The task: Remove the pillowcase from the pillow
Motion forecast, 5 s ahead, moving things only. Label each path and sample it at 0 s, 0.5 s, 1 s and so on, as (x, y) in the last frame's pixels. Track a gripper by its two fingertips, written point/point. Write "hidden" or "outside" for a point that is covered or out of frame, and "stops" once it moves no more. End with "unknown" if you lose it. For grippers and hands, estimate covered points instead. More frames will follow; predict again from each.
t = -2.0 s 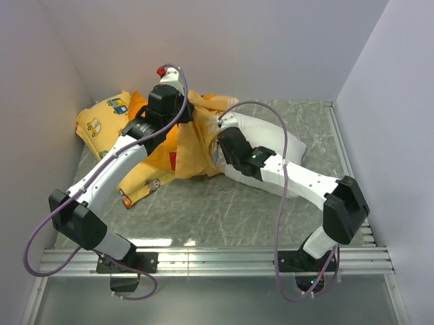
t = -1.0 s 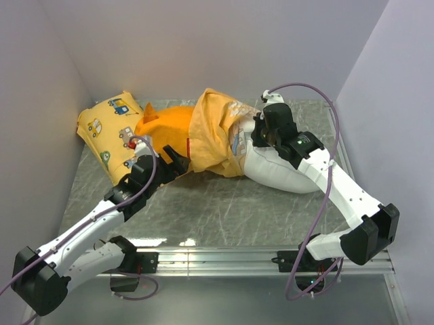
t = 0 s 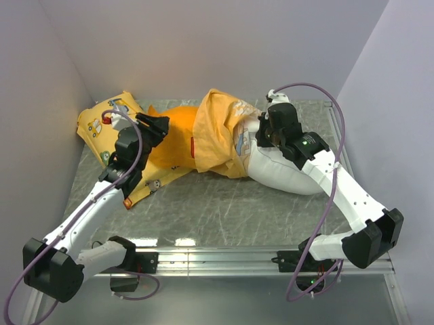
white pillow: (241, 148) (241, 148) (243, 148) (252, 146) (255, 141) (249, 141) (247, 134) (244, 127) (230, 119) (231, 119) (240, 129)
orange pillowcase: (201, 135) (201, 134) (202, 133) (200, 124) (182, 110) (174, 128) (177, 127) (179, 124) (183, 122) (186, 120) (188, 121)
robot's left gripper: (160, 125)/(168, 118) (178, 165)/(191, 153) (184, 156)/(195, 145) (160, 119)/(160, 119) (116, 95)/(116, 95) (119, 108)/(119, 108) (134, 109)/(134, 109) (141, 111)/(142, 111) (147, 109)/(148, 108) (163, 99)/(182, 94) (189, 128)/(207, 126)
robot's right gripper: (258, 135)/(258, 135) (258, 134)/(258, 134) (259, 134)/(259, 134) (263, 132)/(263, 132) (277, 125)/(277, 125) (267, 125)/(267, 125) (248, 104)/(265, 108) (238, 121)/(262, 120) (244, 127)/(251, 127) (247, 123)/(247, 123) (252, 125)/(252, 125)

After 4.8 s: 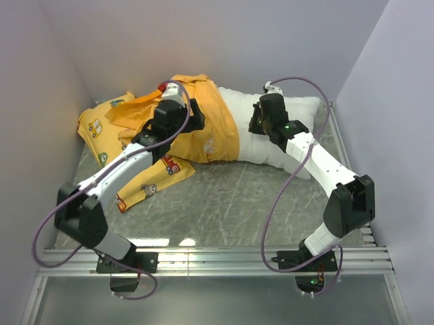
white pillow: (238, 127) (244, 131) (243, 141) (232, 150) (231, 152) (245, 146) (253, 145) (250, 144) (254, 142) (261, 140) (285, 129)
orange pillowcase: (186, 121) (193, 122) (182, 128) (174, 142) (173, 144) (185, 136) (195, 138) (185, 128) (156, 133) (153, 140) (165, 145)
robot's left gripper: (185, 119)/(204, 117) (192, 118)/(192, 118) (142, 100)/(142, 100) (145, 125)/(145, 125) (147, 122)/(148, 121) (156, 115)/(180, 111) (171, 148)/(194, 144) (155, 124)/(155, 124) (131, 103)/(131, 103) (124, 119)/(124, 119) (136, 131)/(136, 131)
robot's right gripper: (250, 125)/(250, 125) (257, 125)/(257, 125) (274, 124)/(274, 124) (239, 153)/(260, 148) (229, 169)/(240, 165) (243, 123)/(243, 123) (248, 127)/(248, 127) (258, 122)/(258, 122) (278, 128)/(278, 128) (283, 121)/(283, 121) (307, 101)/(307, 101)

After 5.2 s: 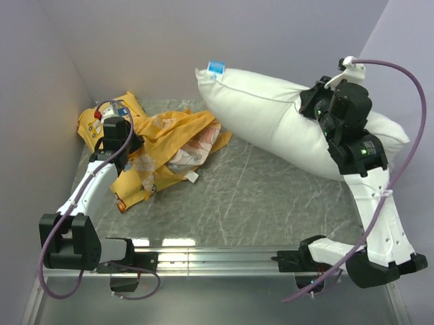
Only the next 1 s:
white pillow: (297, 124) (249, 131) (238, 147)
orange pillowcase: (171, 147) (171, 152) (164, 160)
robot's left gripper: (140, 139)/(140, 139) (149, 143)/(152, 142) (138, 137)/(153, 132)
robot's right gripper: (303, 92)/(303, 92) (244, 141)/(244, 141) (226, 147)/(247, 147)

